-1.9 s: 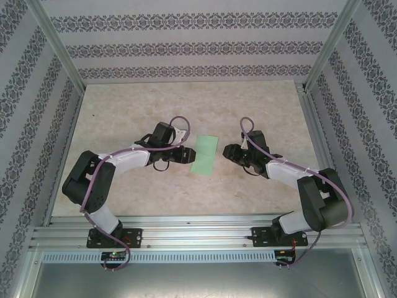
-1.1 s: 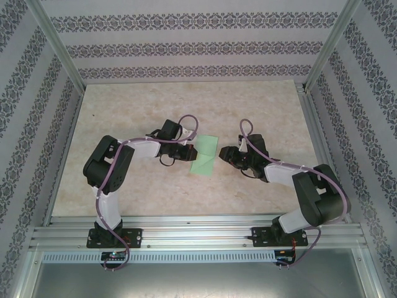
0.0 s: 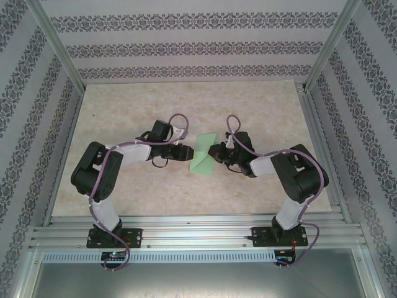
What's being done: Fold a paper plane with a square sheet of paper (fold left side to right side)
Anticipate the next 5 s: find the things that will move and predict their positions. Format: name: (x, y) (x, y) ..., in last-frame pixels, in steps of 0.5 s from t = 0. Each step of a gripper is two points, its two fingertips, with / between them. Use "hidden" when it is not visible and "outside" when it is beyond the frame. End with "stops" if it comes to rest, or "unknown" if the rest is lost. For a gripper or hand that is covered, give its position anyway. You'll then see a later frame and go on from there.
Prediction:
light green paper sheet: (203, 154) (208, 131) (204, 130) (200, 129) (195, 130) (191, 143) (191, 158) stops
robot's left gripper: (188, 156)/(194, 156) (177, 138)/(185, 135) (194, 139)/(196, 137) (195, 138)/(195, 138) (190, 143)/(190, 143) (186, 159)/(186, 159) (194, 166)/(202, 173) (173, 150)/(186, 150) (170, 156)/(180, 152) (173, 159)/(183, 155) (180, 154)/(187, 151)
robot's right gripper: (207, 152)/(207, 152) (213, 132)/(213, 132) (206, 126)/(206, 126) (210, 126)/(211, 126) (243, 129)/(251, 132) (268, 148)/(279, 152) (271, 151)/(283, 156) (229, 153)/(239, 156) (197, 147)/(205, 149) stops

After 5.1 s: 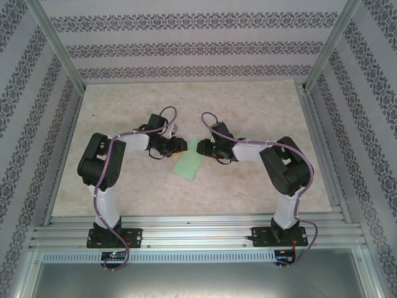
light green paper sheet: (190, 158) (190, 158) (190, 158) (192, 159) (194, 159) (195, 159) stops
robot's left gripper: (181, 153)/(187, 150) (178, 154)/(186, 151) (180, 159)/(187, 156) (183, 159)/(185, 158) (186, 159)/(187, 159) (187, 159)/(187, 159) (186, 156)/(190, 155) (188, 144)/(192, 143) (195, 155)/(198, 154) stops
robot's right gripper: (199, 149)/(206, 152) (199, 149)/(206, 151) (199, 149)/(206, 151) (200, 148)/(207, 150) (188, 171)/(199, 165) (177, 176)/(187, 168) (185, 171)/(185, 171) (189, 174)/(189, 174) (191, 173)/(191, 173) (196, 169)/(196, 169) (199, 170)/(199, 170)

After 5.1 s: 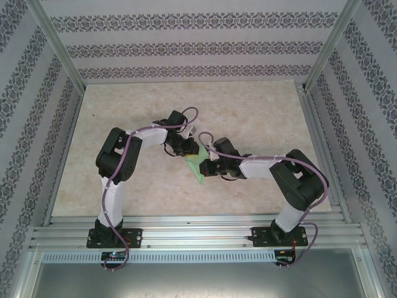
robot's left gripper: (195, 155)/(198, 155) (195, 155)/(198, 155) (195, 156)/(198, 155) (195, 155)/(199, 154) (182, 144)/(186, 143) (189, 163)/(192, 162) (192, 169)/(195, 169) (192, 169)/(195, 169) (193, 161)/(198, 160) (196, 152)/(202, 151) (196, 151)/(201, 150)

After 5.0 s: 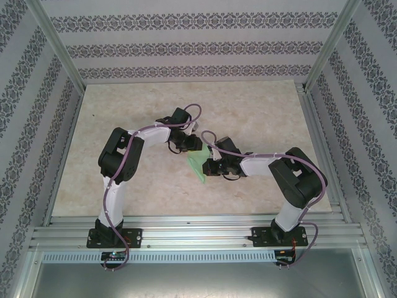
robot's left gripper: (196, 151)/(201, 150) (196, 151)/(201, 150) (196, 151)/(200, 150) (196, 151)/(200, 150) (196, 151)/(200, 150) (188, 143)/(194, 142) (186, 163)/(191, 162) (195, 166)/(199, 165) (193, 170)/(197, 169) stops
robot's right gripper: (203, 171)/(203, 171) (203, 171)/(203, 171) (203, 171)/(203, 171) (203, 170)/(203, 170) (203, 170)/(203, 170) (202, 170)/(202, 170) (202, 169)/(202, 169) (202, 169)/(202, 169) (201, 169)/(201, 169) (203, 166)/(206, 166) (197, 177)/(200, 177)

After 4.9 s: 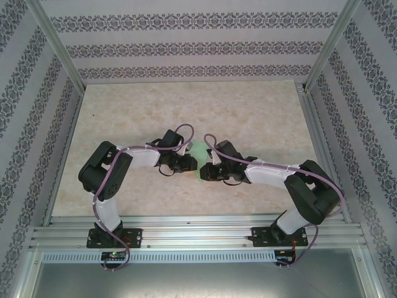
robot's left gripper: (193, 170)/(197, 169) (193, 170)/(197, 169) (193, 170)/(197, 169) (186, 159)/(191, 158) (177, 150)/(182, 148) (192, 162)/(196, 162) stops
robot's right gripper: (200, 175)/(202, 175) (197, 179)/(199, 180) (199, 181)/(199, 181) (198, 182)/(198, 182) (198, 181)/(198, 181) (198, 181)/(198, 181) (200, 182)/(200, 182) (198, 174)/(198, 174) (193, 175)/(193, 175) (198, 179)/(198, 179) (207, 186)/(207, 186)

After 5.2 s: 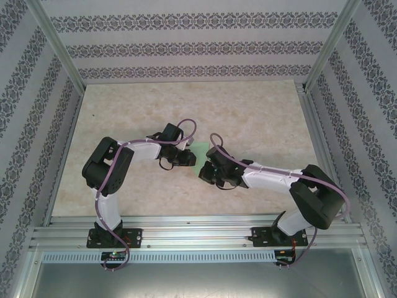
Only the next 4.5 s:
robot's left gripper: (192, 164)/(195, 164) (192, 164)/(195, 164) (192, 164)/(195, 164) (191, 162)/(195, 162) (190, 159)/(196, 159) (181, 154)/(188, 153) (182, 160)/(188, 158) stops
robot's right gripper: (201, 177)/(201, 177) (196, 176)/(196, 176) (205, 182)/(205, 182) (203, 168)/(204, 169) stops

